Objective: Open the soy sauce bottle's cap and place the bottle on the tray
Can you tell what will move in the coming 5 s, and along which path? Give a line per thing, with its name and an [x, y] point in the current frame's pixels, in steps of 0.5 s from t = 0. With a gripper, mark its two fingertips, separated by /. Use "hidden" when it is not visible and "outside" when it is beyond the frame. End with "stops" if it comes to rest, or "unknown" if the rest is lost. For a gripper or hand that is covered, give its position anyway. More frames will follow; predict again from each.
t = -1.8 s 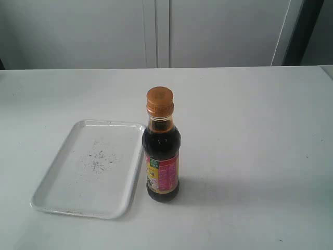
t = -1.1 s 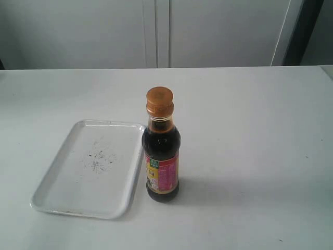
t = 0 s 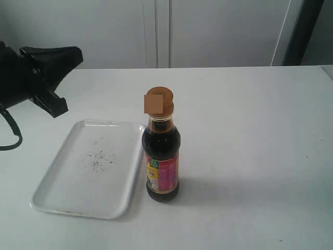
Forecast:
robot's left gripper: [82, 50]/[86, 52] [113, 45]/[139, 68] [143, 52]/[169, 77] [160, 54]/[189, 83] [168, 82]/[195, 108] [170, 106]/[195, 134] [171, 122]/[193, 150] [170, 133]/[191, 164] [175, 141]/[189, 165] [179, 146]/[190, 173] [179, 146]/[191, 174]

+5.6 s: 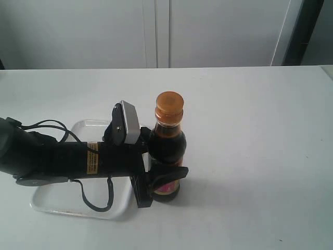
robot's right gripper: outside outside outside [267, 27]/[267, 27] [206, 60]/[206, 59] [187, 83]/[187, 83] [168, 88]/[168, 88] [166, 84]/[166, 84] [163, 78]/[163, 78] [154, 89]/[154, 89] [156, 92]/[156, 92]

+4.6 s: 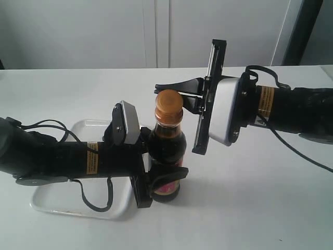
soy sauce bottle with orange flip cap: [167, 148] [168, 151] [168, 151] [168, 151] [166, 151] [164, 141] [150, 117] [119, 99] [92, 91] [82, 94] [78, 100]
robot's left gripper: [180, 146]/[191, 175] [181, 147]/[191, 176] [179, 146]/[191, 173] [179, 145]/[191, 172] [178, 144]/[190, 170] [176, 139]/[189, 165] [172, 112]/[187, 136] [132, 99]/[148, 115] [109, 93]/[126, 106] [93, 88]/[111, 100] [88, 102]/[106, 116]
robot's right gripper: [153, 90]/[153, 90] [157, 92]/[157, 92] [154, 82]/[154, 81] [217, 37]/[217, 37] [303, 103]/[303, 103] [255, 141]/[255, 141] [252, 138]/[252, 138] [251, 135]/[251, 135] [249, 130]/[249, 130] stops

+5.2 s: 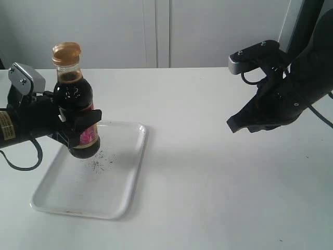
soy sauce bottle with orange flip cap: [76, 102] [83, 108] [91, 115] [87, 116] [83, 123] stops
robot's left gripper: [86, 98]/[105, 111] [96, 107]/[115, 120] [99, 113]/[117, 124] [95, 113]/[112, 124] [93, 125]/[115, 143] [92, 109]/[115, 132] [85, 89]/[110, 115] [69, 55]/[100, 81] [44, 14]/[83, 34] outside outside
robot's right gripper: [248, 128]/[248, 128] [248, 128]/[248, 128] [248, 128]/[248, 128] [248, 127]/[248, 127] [248, 127]/[248, 127] [248, 127]/[248, 127] [248, 127]/[248, 127] [248, 127]/[248, 127] [248, 126]/[248, 126] [245, 120]/[245, 120] [259, 123]/[259, 123]

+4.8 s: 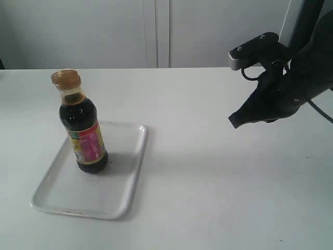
robot's right gripper: [249, 118]/[249, 118] [296, 142]/[296, 142] [321, 101]/[321, 101] outside outside outside stops

